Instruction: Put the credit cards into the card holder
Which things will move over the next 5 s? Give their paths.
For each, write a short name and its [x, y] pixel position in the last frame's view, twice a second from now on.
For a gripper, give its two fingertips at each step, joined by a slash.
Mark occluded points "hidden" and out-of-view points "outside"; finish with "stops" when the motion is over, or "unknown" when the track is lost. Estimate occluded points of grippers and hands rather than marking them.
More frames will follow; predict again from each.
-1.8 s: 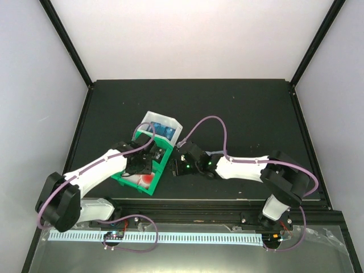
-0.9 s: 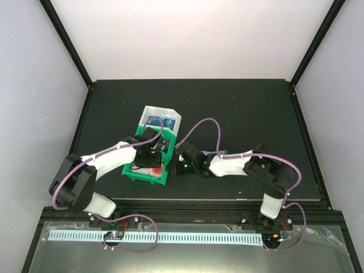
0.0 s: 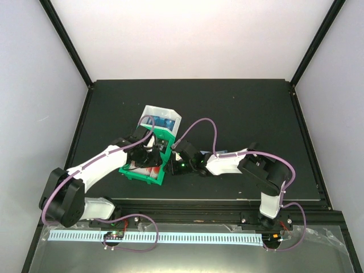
red and white credit card: [145, 169] [144, 169] [144, 169] [144, 169] [144, 169] [144, 169] [146, 169] [148, 167] [155, 156] [167, 143] [179, 140]
robot's left gripper: [154, 164]/[162, 163] [156, 168]/[164, 167] [156, 172]/[163, 171] [156, 173]/[161, 173] [156, 173]/[162, 173] [157, 173]/[163, 173] [157, 173]/[162, 172] [155, 171]/[156, 171] [146, 159]/[146, 159] [165, 144]/[165, 144] [170, 144]/[170, 144]
robot's right gripper: [163, 169]/[168, 169] [163, 169]/[167, 169] [163, 169]/[168, 169] [163, 169]/[168, 169] [164, 169]/[168, 169] [164, 169]/[168, 169] [164, 169]/[168, 168] [164, 169]/[168, 168] [165, 161]/[173, 160] [177, 150]/[186, 147] [181, 146]/[183, 145]

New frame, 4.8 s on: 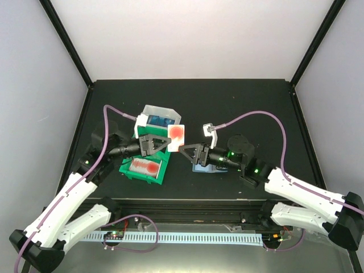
red and white credit card: [176, 138] [183, 141] [189, 145] [215, 151] [215, 155] [214, 161] [212, 161] [211, 160] [209, 160] [205, 160] [203, 161]
robot's left gripper: [170, 140]/[170, 140] [169, 149]/[169, 149] [167, 155]/[173, 157] [181, 163]/[191, 166] [195, 156]/[204, 157] [193, 161]/[199, 162] [189, 161]/[195, 163] stops
robot's right gripper: [180, 148]/[184, 147] [181, 146]/[181, 146] [191, 146]/[191, 146] [218, 151]/[218, 151] [218, 155]/[218, 155] [216, 161]/[216, 161] [215, 161]/[215, 161] [214, 160]/[214, 160] [212, 160]/[212, 160] [209, 160]/[209, 160] [206, 160]/[206, 161]

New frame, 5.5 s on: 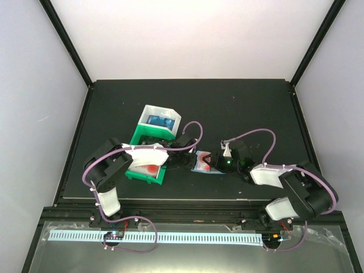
red and white credit card: [145, 167] [145, 167] [145, 167] hidden hidden hidden hidden [151, 168] [154, 166] [158, 155] [174, 138]
robot's left gripper: [192, 163]/[195, 164] [192, 165]/[195, 165] [188, 162]/[196, 164] [156, 157]/[172, 159] [153, 170]/[165, 171] [158, 172]/[167, 173] [160, 170]/[166, 171] [159, 170]/[163, 170] [152, 168]/[153, 168] [152, 161]/[152, 161] [170, 137]/[170, 137]
robot's right gripper: [203, 159]/[209, 162] [199, 160]/[207, 163] [205, 153]/[217, 156] [209, 153]/[221, 155] [209, 157]/[221, 159] [209, 160]/[221, 162] [208, 160]/[220, 162] [208, 160]/[220, 162] [208, 159]/[220, 162] [200, 154]/[212, 155] [191, 144]/[195, 142]

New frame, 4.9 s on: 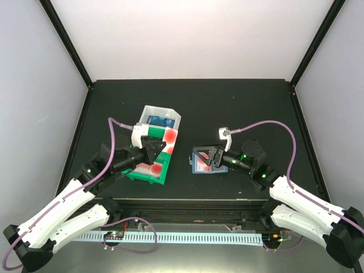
red and white credit card: [169, 141] [186, 131] [183, 129] [187, 134] [185, 139] [185, 145] [192, 152] [200, 157] [203, 159] stops
robot's left gripper: [165, 143]/[165, 143] [180, 134]/[180, 134] [177, 131]/[178, 131] [182, 137]/[182, 137] [177, 142]/[179, 143] [180, 146]/[180, 146] [186, 153]/[187, 153] [198, 159]/[199, 159] [202, 159]/[202, 159] stops
robot's right gripper: [194, 150]/[200, 147] [186, 139]/[188, 138] [194, 138]/[197, 135] [190, 136]/[190, 136] [189, 142]/[189, 142] [188, 147]/[188, 146] [207, 155]/[217, 155] [220, 167]/[234, 167] [221, 169]/[232, 168] [219, 170]/[226, 170] [220, 171]/[228, 171]

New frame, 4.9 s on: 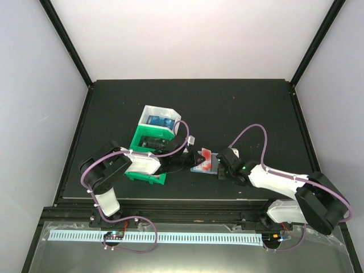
red and white credit card: [206, 159] [205, 162] [208, 162] [209, 162] [208, 162] [207, 162] [208, 162] [208, 162] [208, 162] [210, 164] [211, 165]
robot's left gripper: [204, 160]/[205, 160] [204, 163]/[204, 163] [206, 163]/[207, 163] [208, 164]/[210, 164] [202, 164]/[210, 165] [200, 163]/[209, 165] [201, 164]/[210, 168] [197, 163]/[209, 168] [197, 162]/[209, 167] [204, 164]/[212, 168] [206, 169]/[213, 172]
robot's right gripper: [220, 171]/[227, 171] [221, 171]/[229, 171] [221, 171]/[228, 171] [219, 169]/[227, 169] [221, 162]/[232, 164] [218, 168]/[229, 169] [215, 167]/[225, 169] stops

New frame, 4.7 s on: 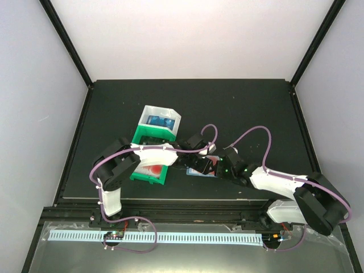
robot's left gripper: [206, 167]/[213, 171] [205, 168]/[213, 172] [203, 167]/[212, 170] [205, 169]/[212, 171] [203, 162]/[213, 166] [189, 163]/[197, 164] [190, 164]/[196, 165] [190, 165]/[196, 165] stops
robot's right gripper: [214, 167]/[222, 169] [214, 167]/[222, 169] [213, 167]/[221, 169] [213, 168]/[221, 169] [218, 163]/[228, 165] [208, 164]/[218, 164] [201, 168]/[206, 168] stops

